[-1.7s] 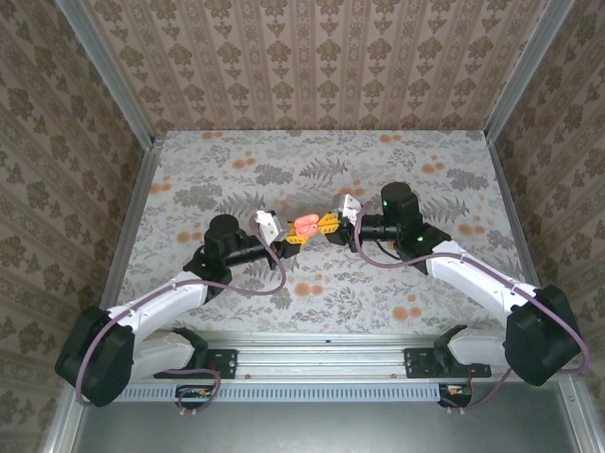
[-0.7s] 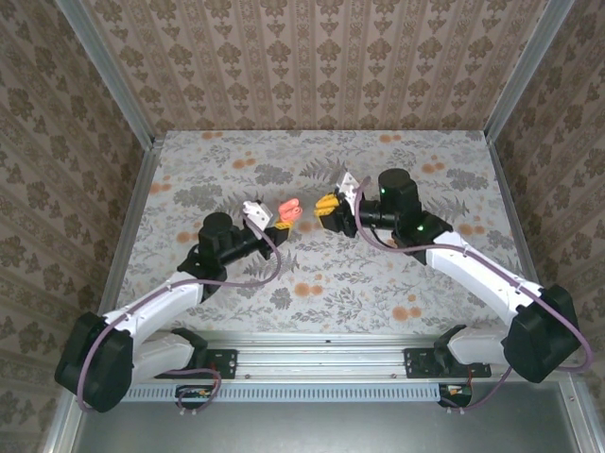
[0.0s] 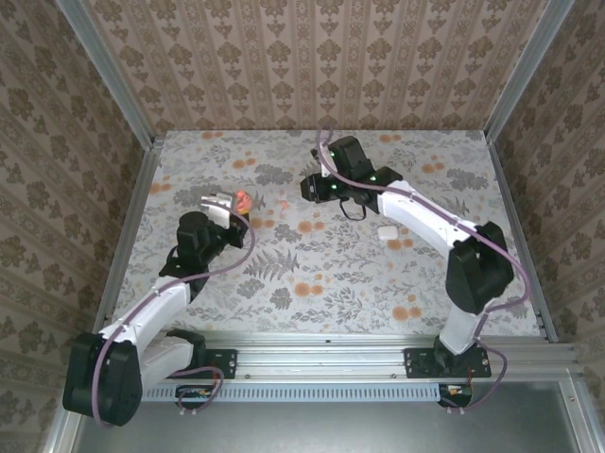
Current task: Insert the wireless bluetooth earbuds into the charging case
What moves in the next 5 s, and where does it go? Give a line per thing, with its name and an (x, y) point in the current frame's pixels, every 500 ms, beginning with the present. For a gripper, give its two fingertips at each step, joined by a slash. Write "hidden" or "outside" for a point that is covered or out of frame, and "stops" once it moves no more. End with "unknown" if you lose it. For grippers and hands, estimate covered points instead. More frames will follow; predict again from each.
pink charging case: (243, 201) (235, 202) (227, 202) (223, 202) (224, 201) (227, 201) (231, 202) (235, 203) (257, 211) (277, 218) (293, 220)
robot's left gripper: (241, 210)/(246, 211) (224, 212)/(229, 213) (221, 212)/(226, 213) (221, 211)/(226, 212) (223, 210)/(228, 210) (223, 211)/(228, 211) (225, 211)/(230, 212) (235, 212)/(239, 213) (265, 222)/(269, 224) (274, 225)/(278, 228) (291, 227)/(294, 230)
robot's right gripper: (302, 190)/(309, 189) (294, 196)/(302, 197) (285, 201)/(295, 202) (281, 204)/(291, 206) (278, 200)/(288, 202) (283, 201)/(289, 202) (299, 214)/(304, 214) (318, 231)/(324, 231) (320, 225)/(327, 225) (331, 236)/(337, 235) (320, 208)/(325, 206)

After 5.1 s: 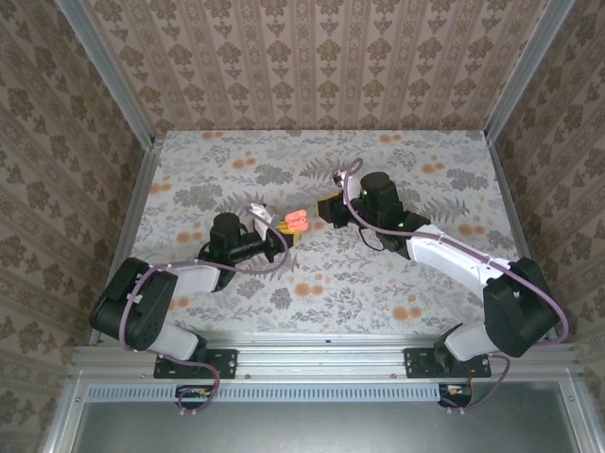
robot's left gripper: (295, 228)/(298, 232) (302, 220)/(305, 224) (302, 217)/(305, 220) (302, 215)/(305, 218) (301, 220)/(304, 224) (301, 222)/(304, 227) stops
robot's right gripper: (317, 203)/(322, 201) (300, 193)/(304, 189) (295, 197)/(299, 193) (296, 201)/(301, 195) (307, 222)/(312, 210) (304, 236)/(309, 227) (300, 232)/(304, 224) (300, 229)/(304, 223) (302, 226)/(302, 225) (306, 226)/(306, 225) (308, 222)/(308, 222)

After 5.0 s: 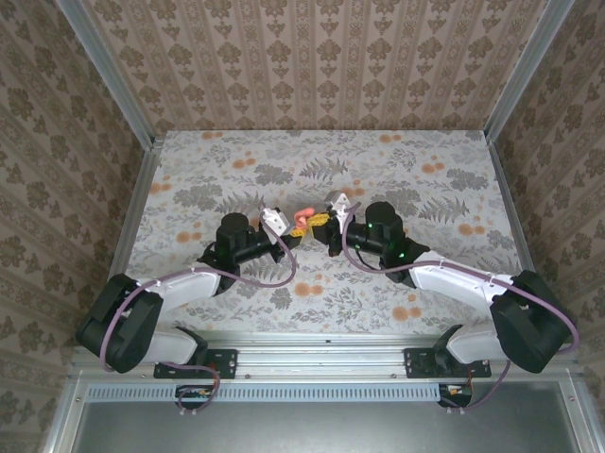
robot's right gripper: (308, 222)/(308, 222) (308, 219)/(308, 219) (305, 224)/(305, 224) (305, 221)/(305, 221) (305, 223)/(305, 223) (306, 220)/(308, 218) (314, 222)/(324, 208) (307, 232)/(321, 217) (304, 227)/(318, 213) (305, 223)/(319, 212) (308, 220)/(322, 208)

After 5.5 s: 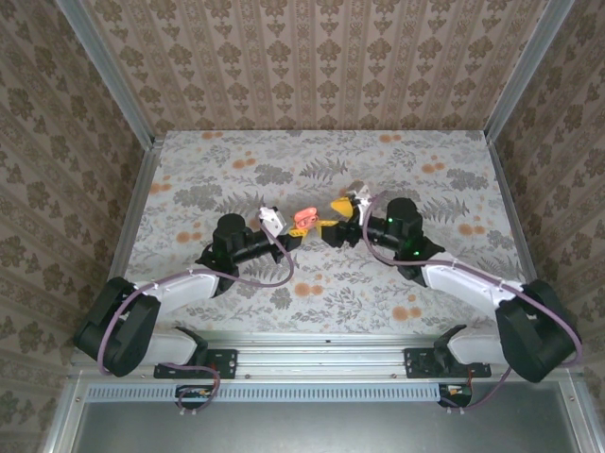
pink charging case: (306, 217) (309, 224) (310, 226) (310, 228) (309, 228) (309, 229) (310, 230) stops
pink earbud: (302, 224) (304, 229) (304, 231) (304, 233) (303, 234) (304, 234) (305, 234) (306, 236) (306, 236) hidden hidden
robot's left gripper: (304, 225)/(306, 230) (307, 231)/(309, 236) stops
robot's right gripper: (317, 222)/(331, 205) (335, 226)/(348, 203) (317, 233)/(325, 209) (310, 230)/(318, 207) (307, 230)/(314, 209) (307, 231)/(315, 208) (330, 226)/(341, 194) (326, 245)/(328, 212) (317, 249)/(316, 221) (318, 245)/(316, 226) (333, 241)/(332, 221)

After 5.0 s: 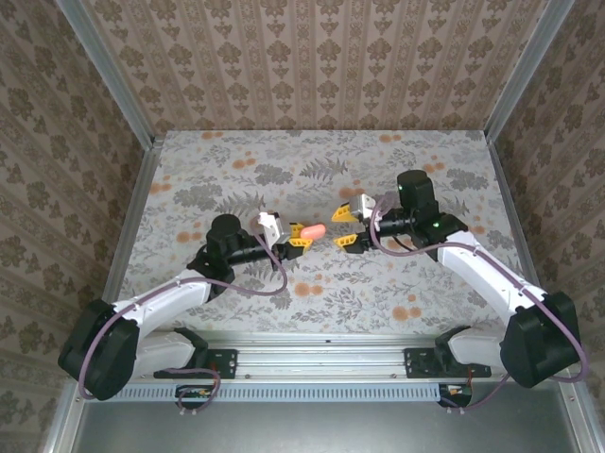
pink charging case: (313, 232) (313, 233) (314, 234) (318, 233) (327, 232) (337, 234) (342, 236) (347, 238) stops
robot's left gripper: (310, 235)/(311, 240) (310, 234)/(311, 240) (310, 235)/(312, 241) (305, 227)/(312, 246) (274, 215)/(297, 235) (259, 221)/(286, 235) (263, 223)/(289, 237) (264, 223)/(289, 237) (263, 222)/(289, 236) (249, 207)/(278, 218) (178, 199)/(214, 196)
robot's right gripper: (332, 241)/(332, 221) (321, 242)/(318, 223) (314, 240)/(312, 232) (319, 241)/(318, 234) (330, 233)/(332, 230) (336, 233)/(340, 233) (342, 237)/(346, 238) (345, 239)/(351, 240) (349, 236)/(360, 239) (355, 221)/(368, 222) (380, 216)/(412, 212)

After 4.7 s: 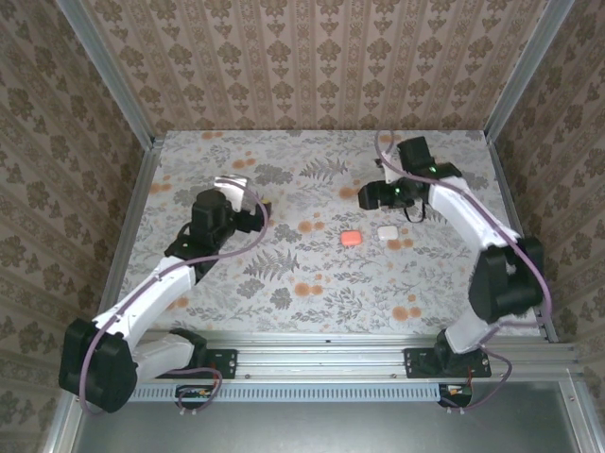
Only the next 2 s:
robot's left gripper: (230, 192)/(264, 201) (172, 219)/(206, 215) (176, 221)/(209, 218) stops
robot's right gripper: (362, 202)/(383, 200) (392, 226)/(425, 222) (400, 216)/(432, 214) (404, 209)/(436, 209) (404, 209)/(436, 209)

